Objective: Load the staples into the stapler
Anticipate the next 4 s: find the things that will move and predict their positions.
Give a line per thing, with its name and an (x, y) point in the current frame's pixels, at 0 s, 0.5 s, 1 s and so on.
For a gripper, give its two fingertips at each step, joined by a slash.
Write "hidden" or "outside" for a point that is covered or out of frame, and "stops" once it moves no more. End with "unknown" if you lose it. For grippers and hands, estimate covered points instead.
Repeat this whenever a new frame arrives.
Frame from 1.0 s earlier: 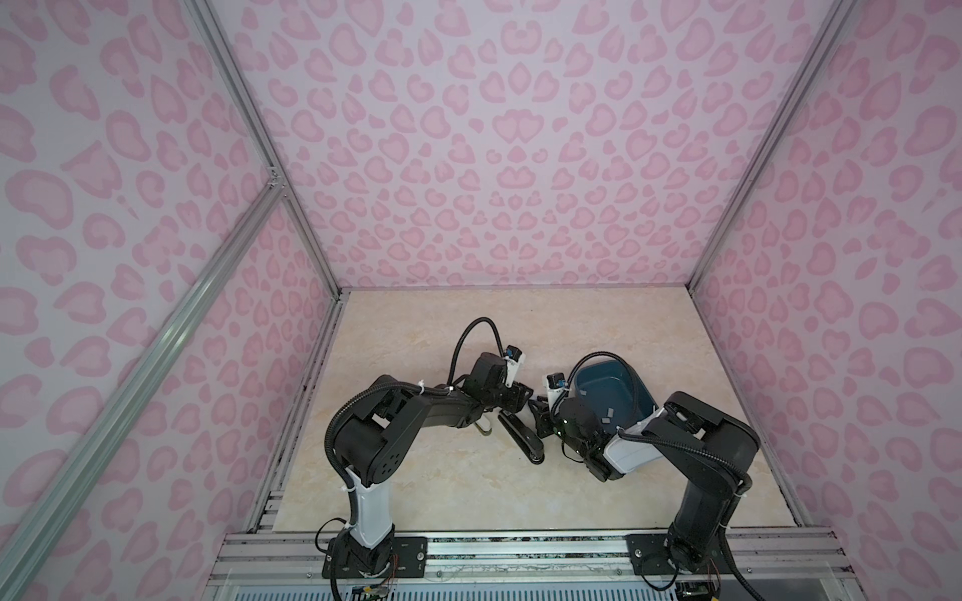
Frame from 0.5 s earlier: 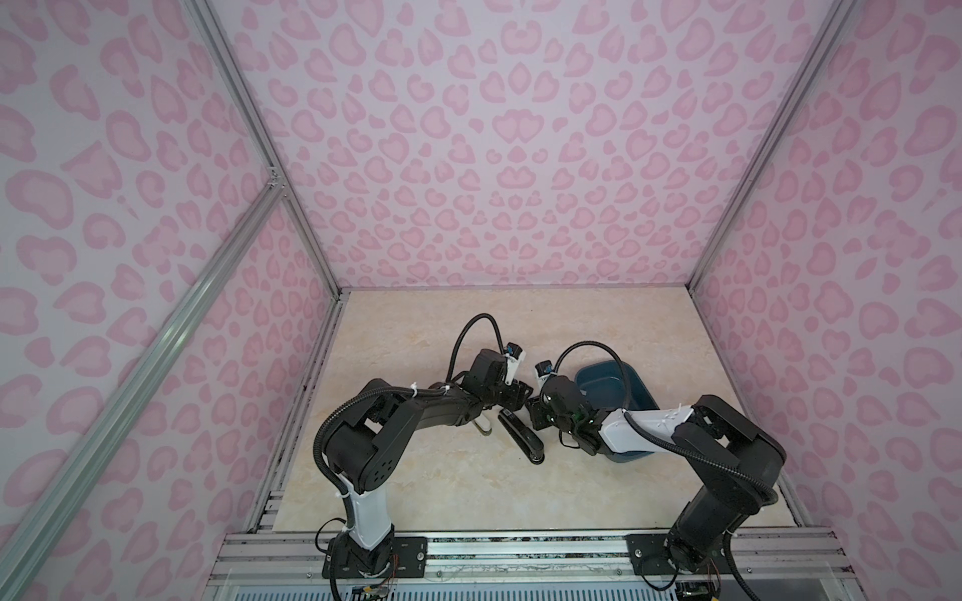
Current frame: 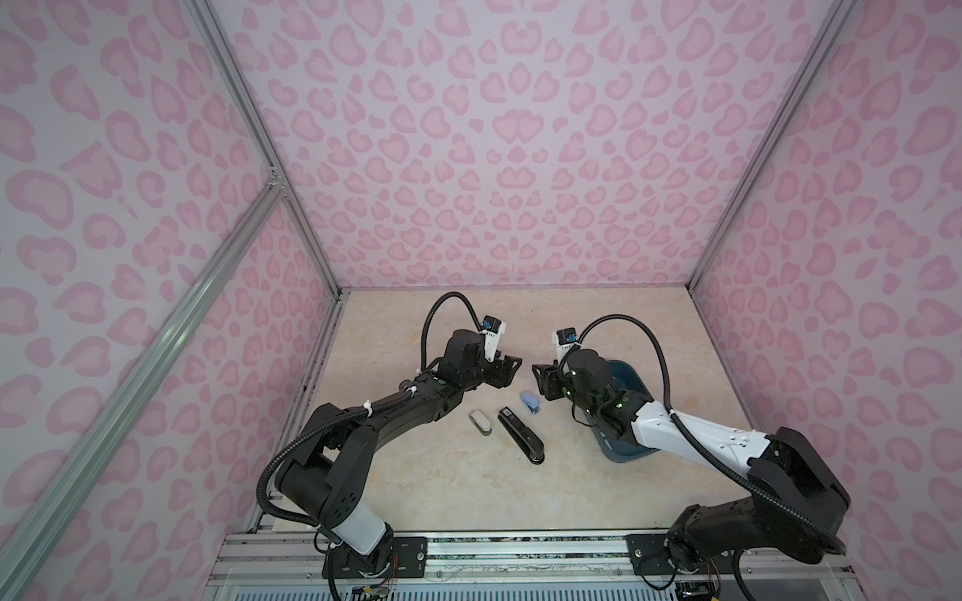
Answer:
robot's left gripper: (503, 355)/(523, 363) (505, 373)/(523, 380) (511, 381)/(528, 388) (513, 377)/(530, 384) (512, 371)/(529, 379) (379, 365)/(417, 358) (339, 403)/(377, 387) (360, 379)/(398, 373) (372, 375)/(409, 373)
robot's right gripper: (533, 368)/(552, 364) (521, 389)/(533, 385) (519, 400)/(526, 398) (520, 395)/(531, 392) (523, 389)/(537, 384) (654, 352)/(686, 363) (660, 383)/(693, 393) (636, 365)/(673, 369) (636, 367)/(675, 372)

